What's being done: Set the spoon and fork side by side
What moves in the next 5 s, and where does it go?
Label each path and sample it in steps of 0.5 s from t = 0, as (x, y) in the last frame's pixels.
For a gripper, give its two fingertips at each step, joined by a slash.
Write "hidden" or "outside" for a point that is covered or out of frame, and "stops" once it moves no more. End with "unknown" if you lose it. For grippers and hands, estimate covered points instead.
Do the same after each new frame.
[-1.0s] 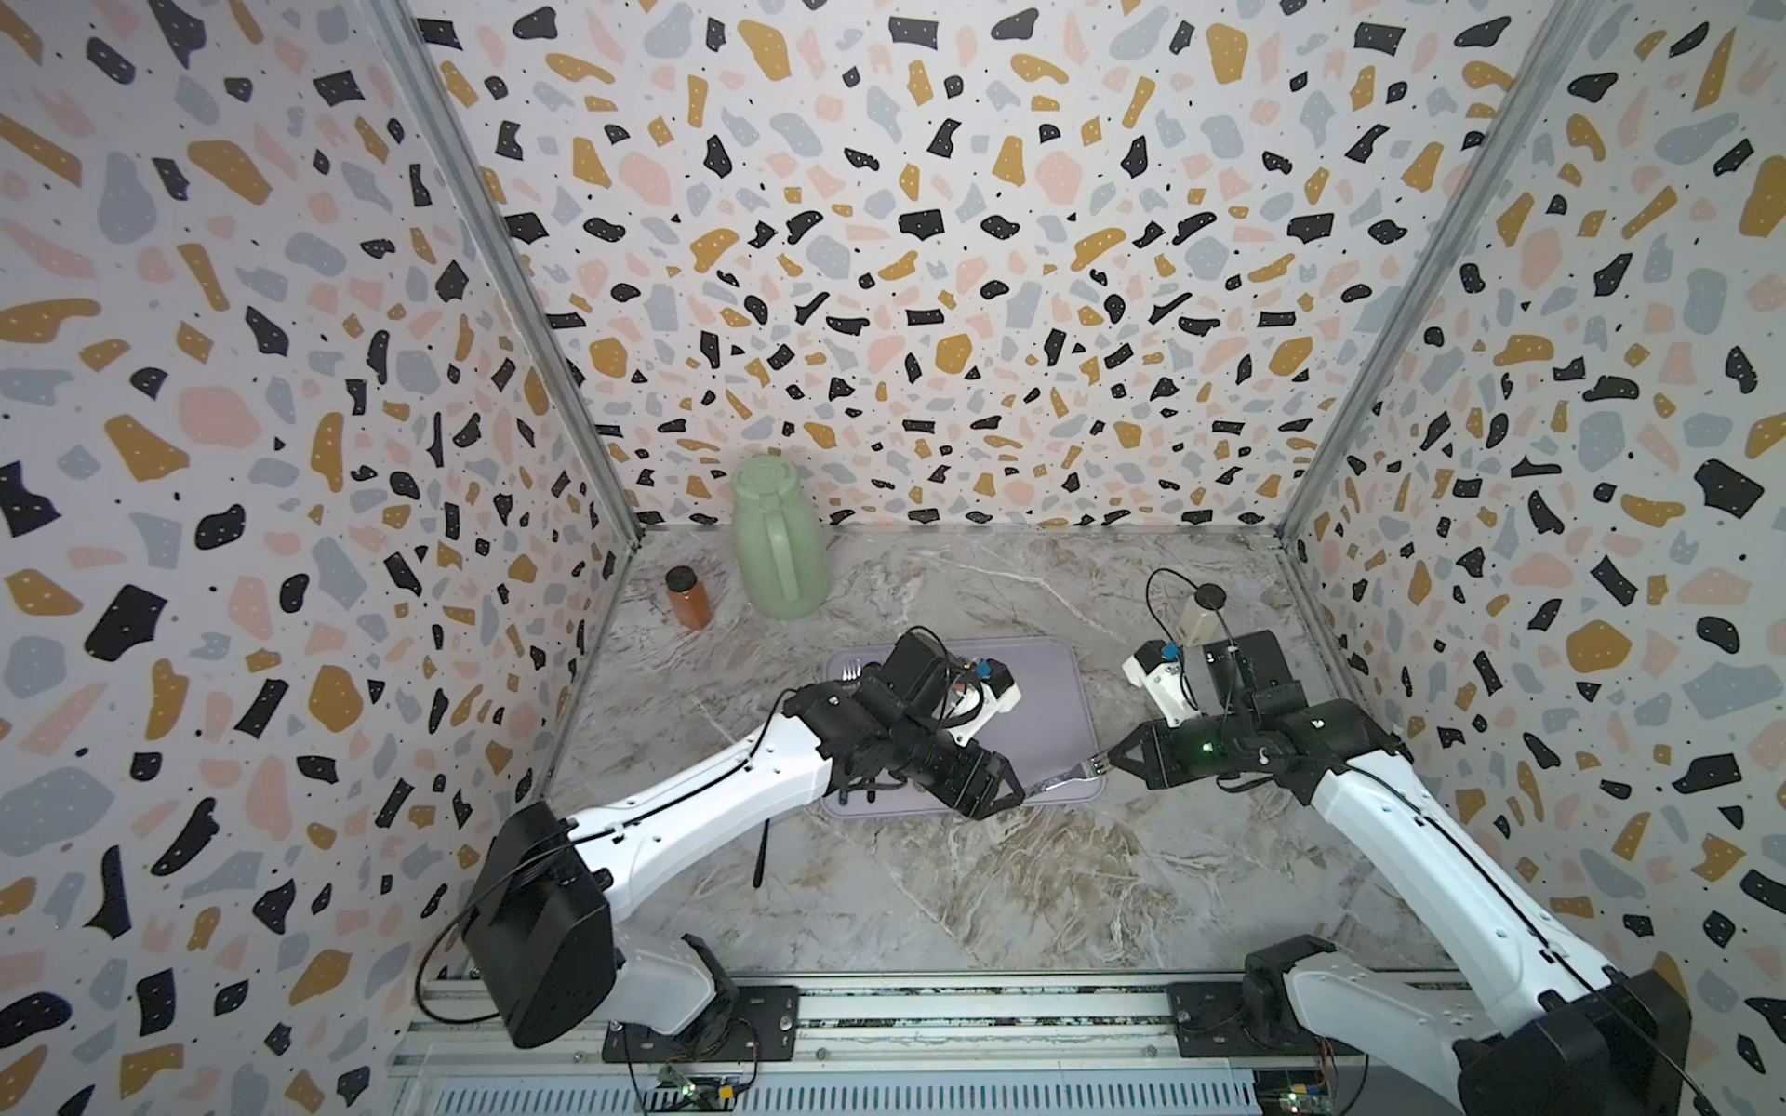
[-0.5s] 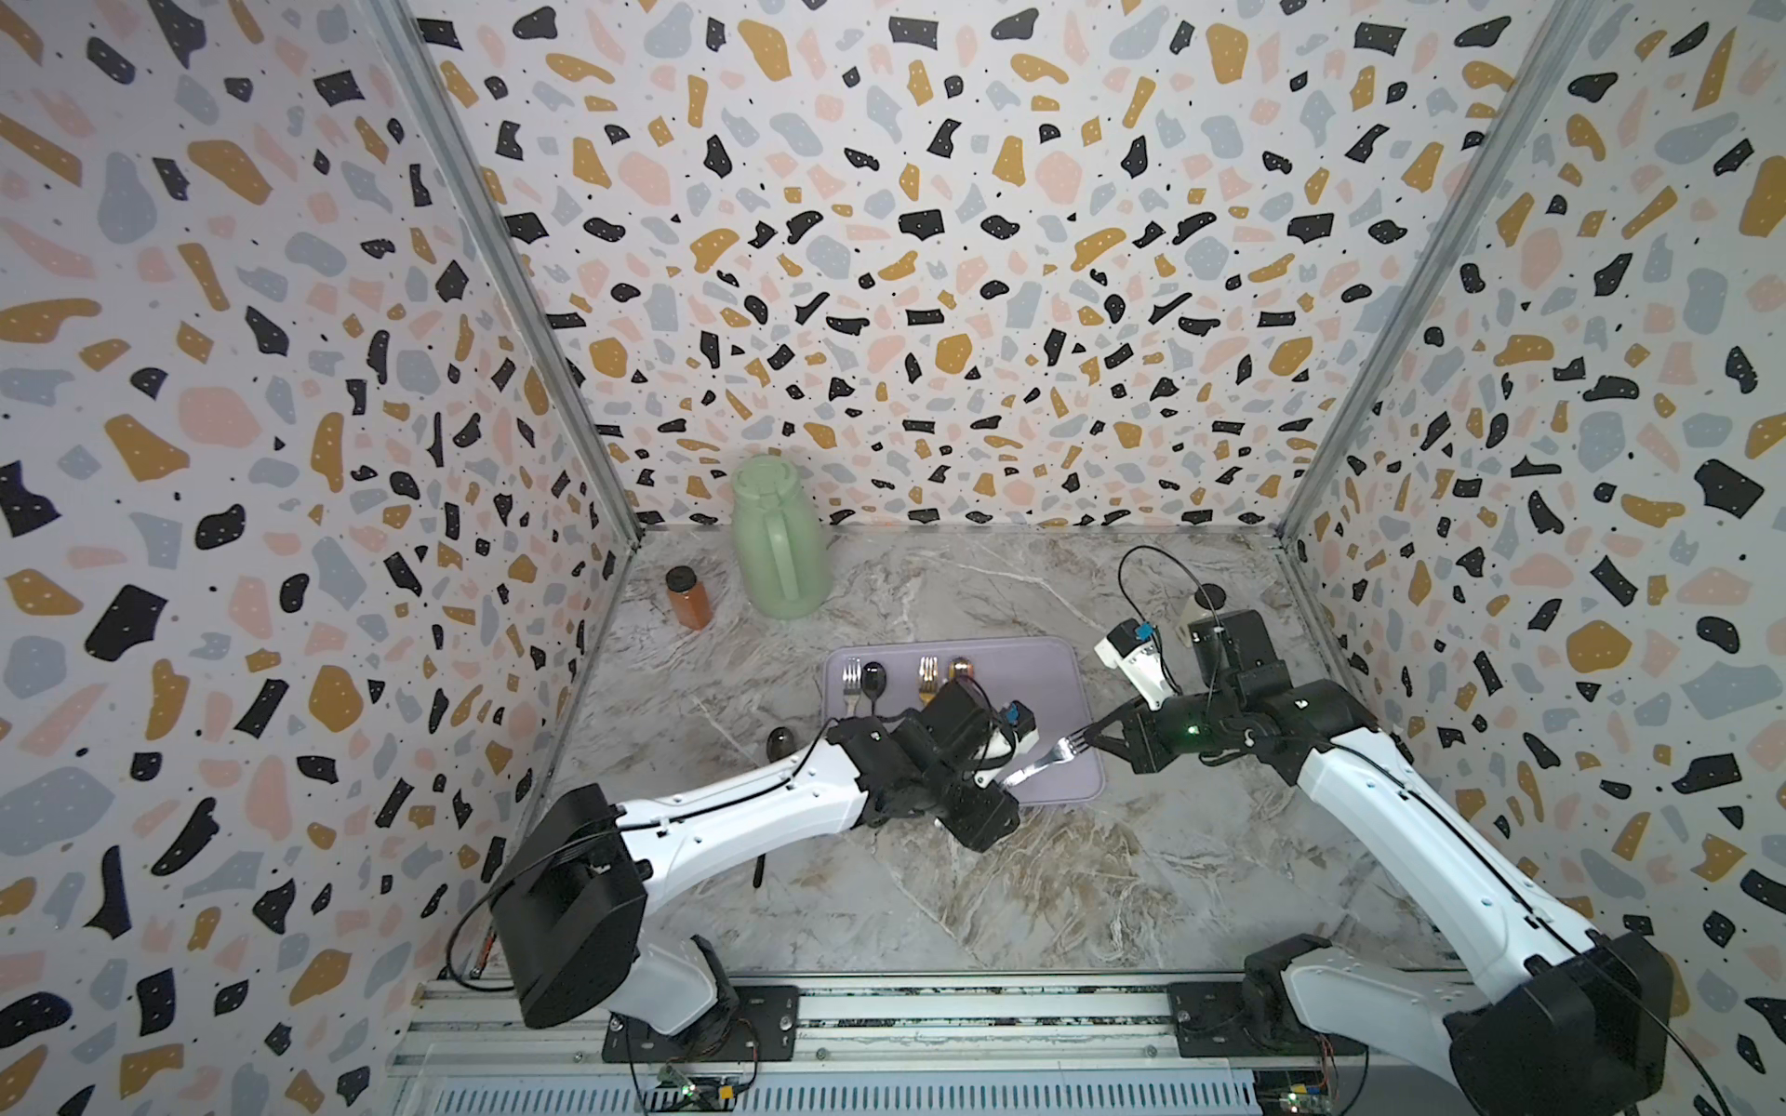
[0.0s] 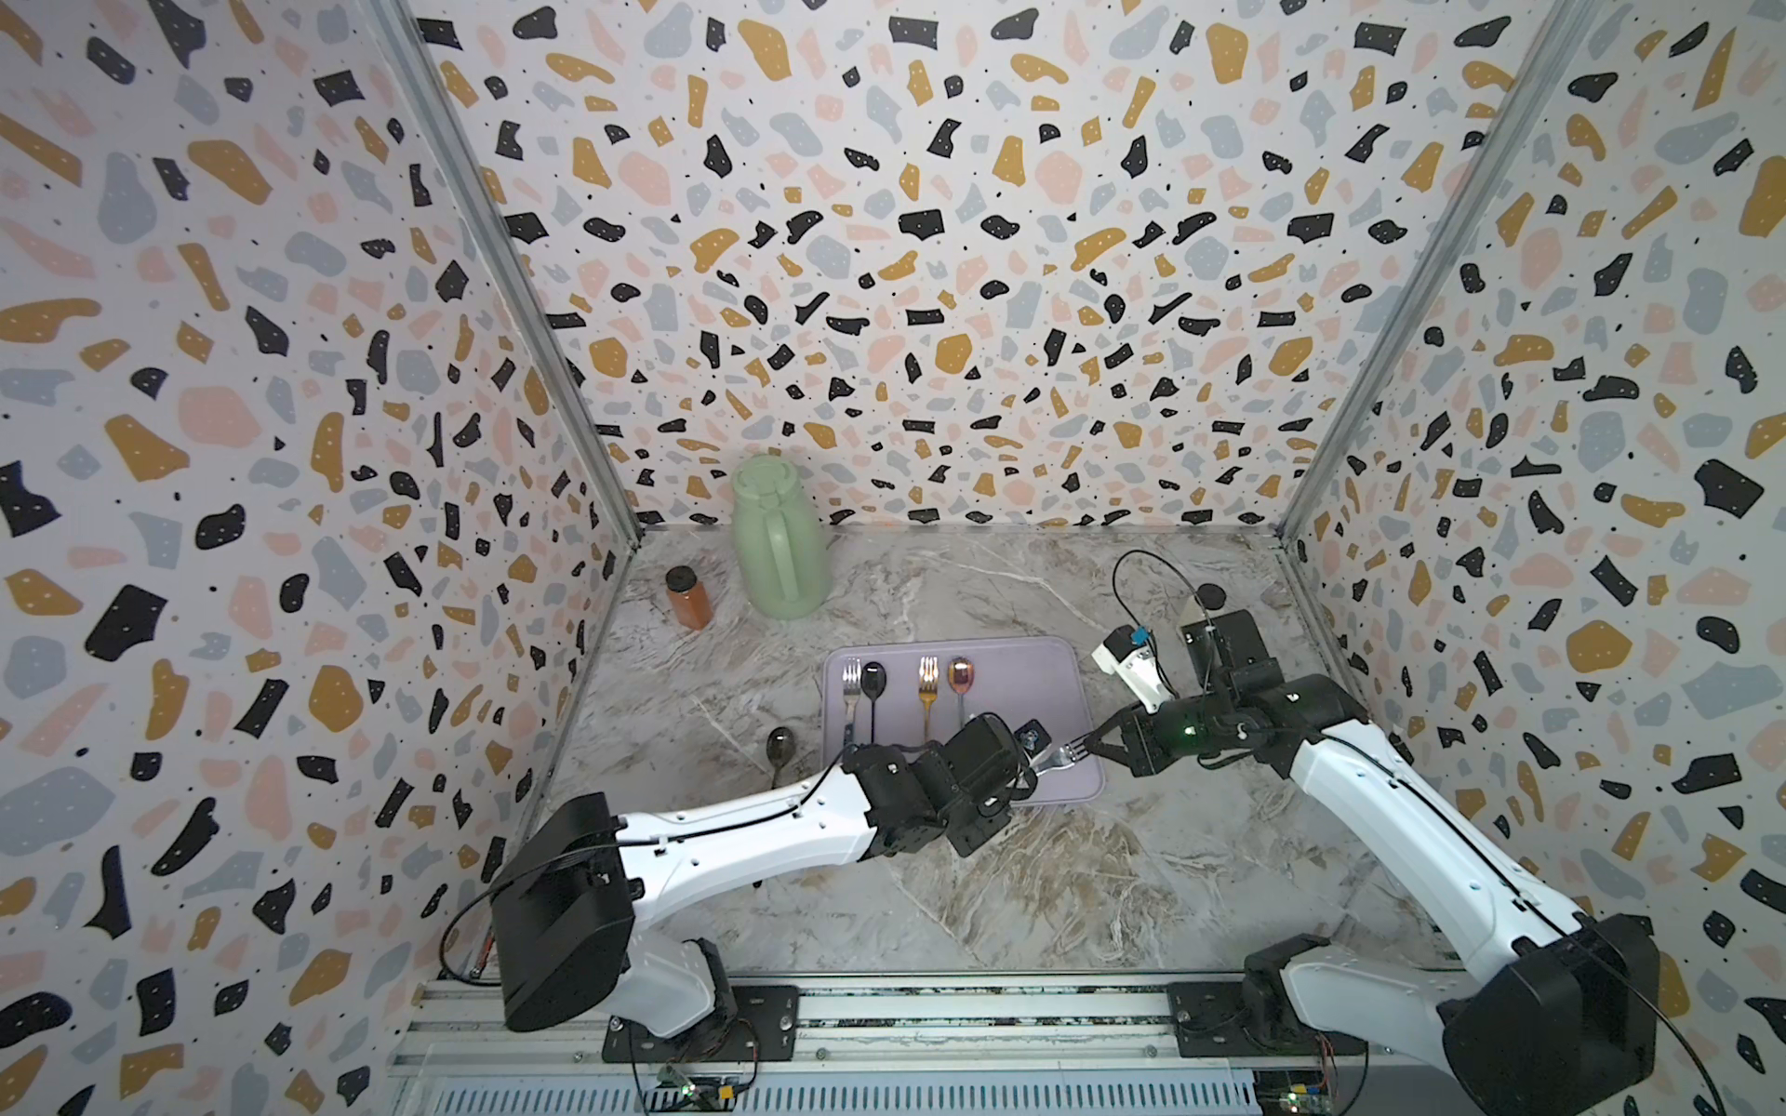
silver fork with grey handle: (1021, 776) (1036, 748) (1027, 713) (1005, 716) stops
robot's left gripper: (973, 777)/(992, 802) (1002, 790)/(1007, 795) (1015, 732)/(1021, 733) (1004, 736)/(1010, 736) (1010, 749)/(1016, 748) (991, 722)/(1016, 721) (761, 717)/(795, 710) (622, 776)/(660, 765) (627, 784)/(664, 775) (649, 779)/(684, 771) (661, 774)/(694, 767)
robot's right gripper: (1085, 746)/(1085, 745) (1099, 734)/(1117, 729) (1137, 716)/(1182, 718) (1134, 721)/(1178, 731) (1136, 720)/(1177, 732) (1126, 723)/(1163, 735) (968, 724)/(1004, 724) (813, 784)/(849, 774) (753, 835)/(791, 817) (762, 824)/(788, 809) (772, 822)/(774, 820)

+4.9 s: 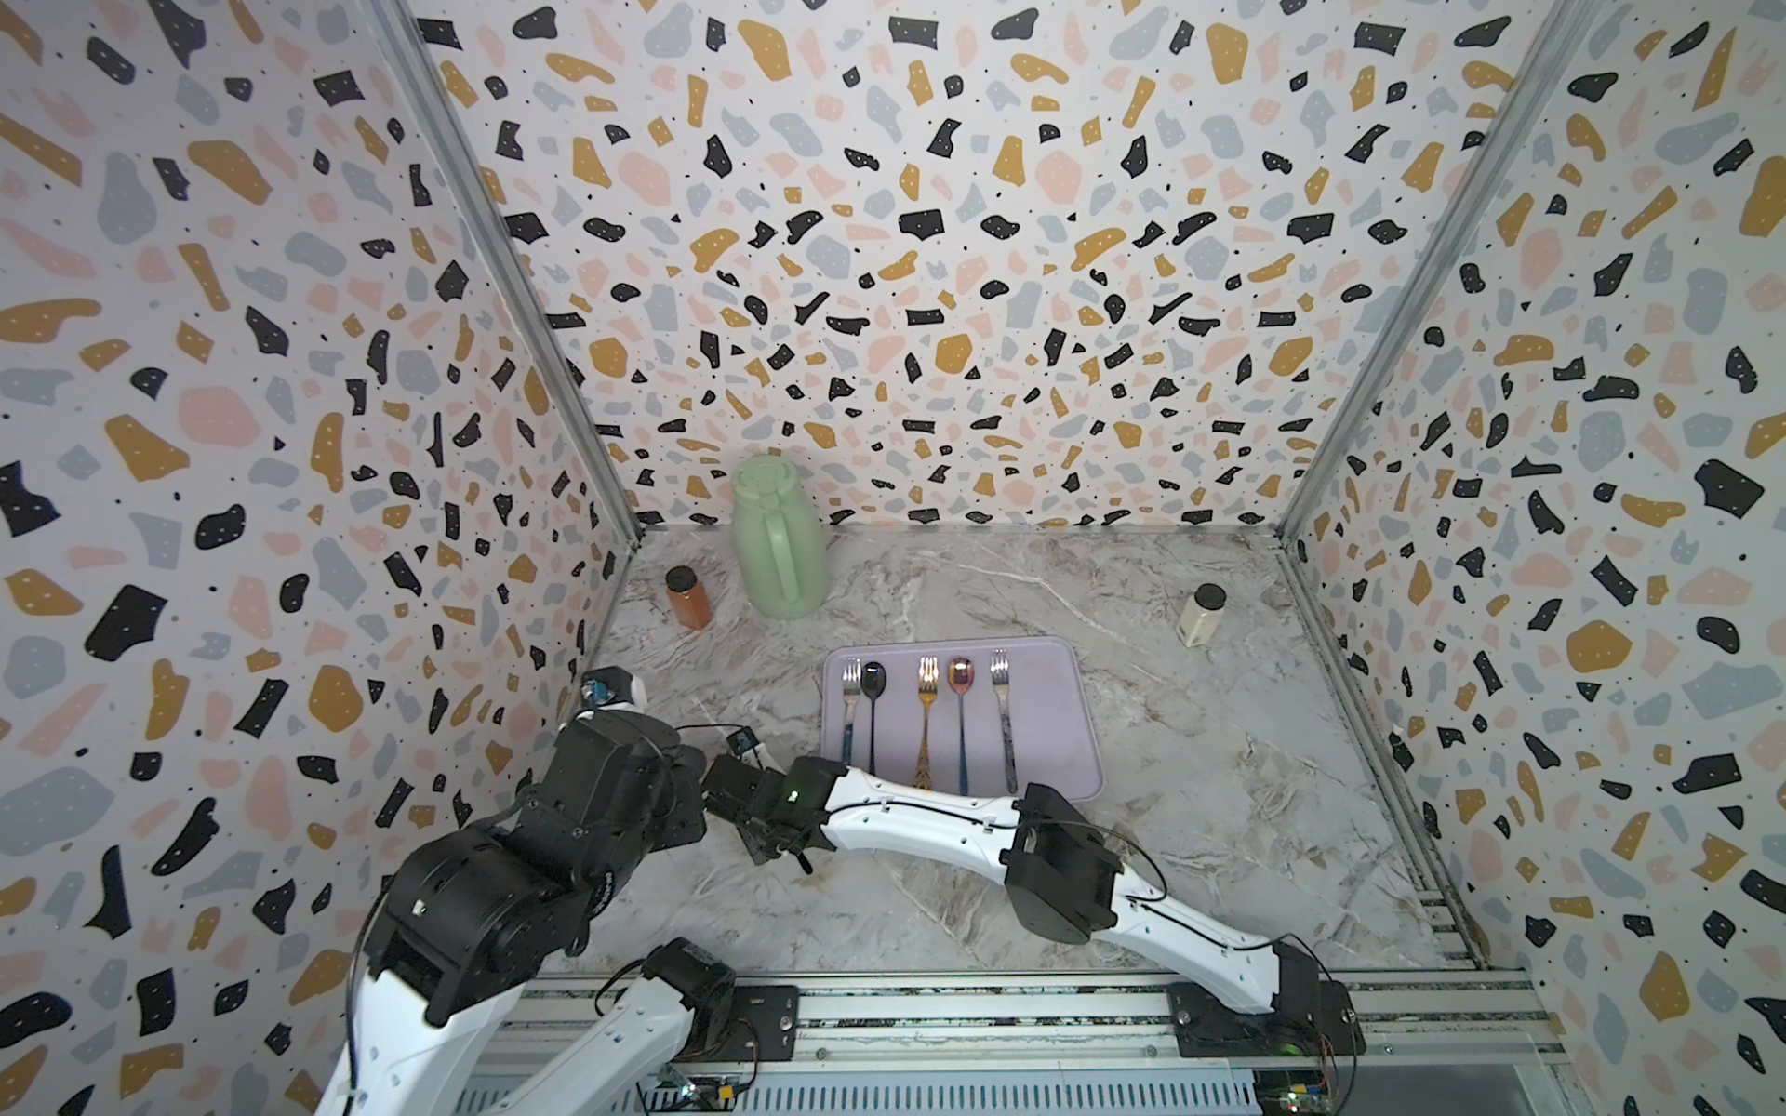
black spoon: (773, 801) (773, 804) (784, 790) (883, 734) (989, 701) (1035, 712) stops
robot's left gripper: (657, 775)/(691, 767) (671, 774)/(704, 768) (680, 774)/(711, 768) (680, 775)/(712, 769) (706, 775)/(735, 769) (717, 772)/(746, 766) (723, 771)/(751, 765) (722, 757)/(770, 749) (723, 700)/(805, 687) (671, 704)/(748, 688) (672, 690)/(750, 675)
robot's right gripper: (772, 820)/(777, 817) (764, 827)/(780, 817) (773, 817)/(776, 815) (865, 724)/(868, 723) (1033, 720)/(1036, 720) (1038, 725)/(1040, 725) (1035, 727)/(1037, 727) (1032, 716)/(1068, 715) (1116, 677)/(1188, 673) (1192, 694)/(1265, 698) (1193, 687)/(1263, 693)

